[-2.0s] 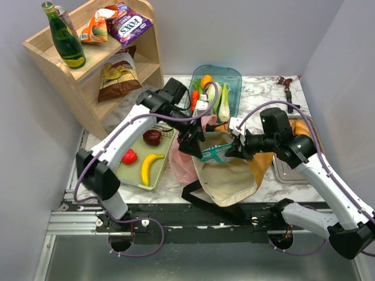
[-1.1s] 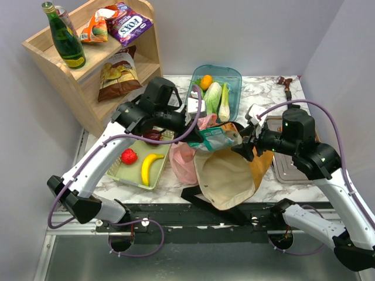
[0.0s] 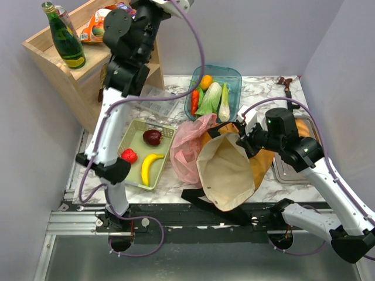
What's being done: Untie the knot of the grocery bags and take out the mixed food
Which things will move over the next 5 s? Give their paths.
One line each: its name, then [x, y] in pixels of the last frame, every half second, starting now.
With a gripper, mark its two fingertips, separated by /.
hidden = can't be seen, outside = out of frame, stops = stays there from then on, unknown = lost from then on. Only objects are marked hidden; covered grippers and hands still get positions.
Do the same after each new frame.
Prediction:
teal snack packet: hidden hidden hidden [112, 4] [119, 5] stops
robot's left gripper: outside outside outside outside/[130, 14] [137, 12]/[156, 36] [177, 96]/[184, 123] [197, 150]/[196, 171] [199, 157]/[199, 160] [193, 146]/[193, 146] [185, 136]/[185, 158] [182, 141]/[182, 158]
robot's right gripper: [237, 141]/[237, 140] [236, 142]/[236, 141] [234, 142]/[235, 141] [234, 142]/[234, 141] [233, 141]/[234, 140] [236, 140]/[236, 140] [244, 146]/[244, 145] [248, 148]/[248, 147] [249, 150]/[250, 149] stops

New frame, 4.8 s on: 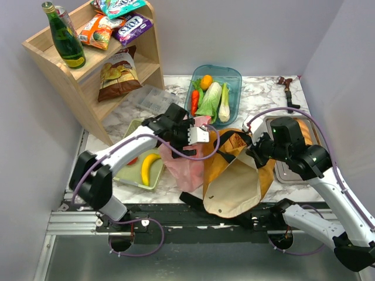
pink plastic bag: [185, 155] [185, 152] [193, 151] [210, 175] [210, 174] [208, 177] [206, 181] [204, 184] [206, 183] [215, 180] [215, 177]
mustard tote bag with black handles: [236, 172] [236, 172] [231, 162] stops
robot's left gripper: [185, 134]/[186, 154] [185, 147]/[185, 147] [184, 151]/[183, 151] [201, 164]/[201, 165] [210, 156]/[210, 157] [225, 165]/[225, 166] [227, 154]/[223, 175] [210, 156]/[208, 181] [174, 162]/[178, 177] [223, 169]/[223, 170] [212, 151]/[214, 169]
robot's right gripper: [247, 151]/[248, 150] [245, 151]/[246, 150] [233, 135]/[233, 134] [230, 138]/[231, 137] [228, 148]/[229, 148] [226, 150]/[226, 149] [226, 148]/[227, 148] [227, 150]/[228, 149] [228, 150]/[228, 149] [226, 147]/[227, 146] [228, 146]/[229, 145]

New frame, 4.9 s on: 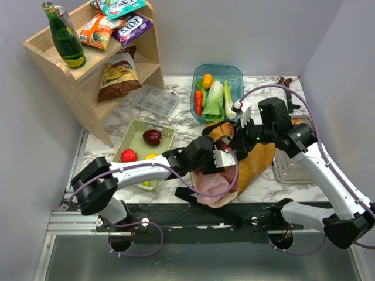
pink plastic bag: [215, 177] [216, 176] [218, 172] [220, 167] [219, 165] [219, 166] [213, 155] [209, 149] [214, 162] [214, 166] [213, 167]
mustard tote bag with black handles: [232, 162] [230, 162] [229, 162] [229, 162] [229, 162] [228, 162] [219, 149] [213, 147] [221, 159] [222, 162] [221, 162]
robot's left gripper: [215, 152]/[218, 166] [202, 165]/[201, 186] [212, 181]/[210, 189] [222, 149]/[222, 159] [214, 164]/[206, 188] [203, 190]/[189, 206] [196, 124]/[194, 139] [177, 107]/[177, 122] [187, 124]/[188, 145] [166, 123]/[175, 144] [131, 141]/[150, 152]
robot's right gripper: [228, 146]/[228, 145] [227, 146]/[228, 146] [226, 147]/[227, 146] [227, 149]/[227, 148] [226, 145]/[226, 144] [226, 145]/[227, 145] [232, 129]/[233, 128] [228, 128]/[229, 127] [221, 145]/[228, 134] [232, 136]/[246, 116] [250, 136]/[270, 129]

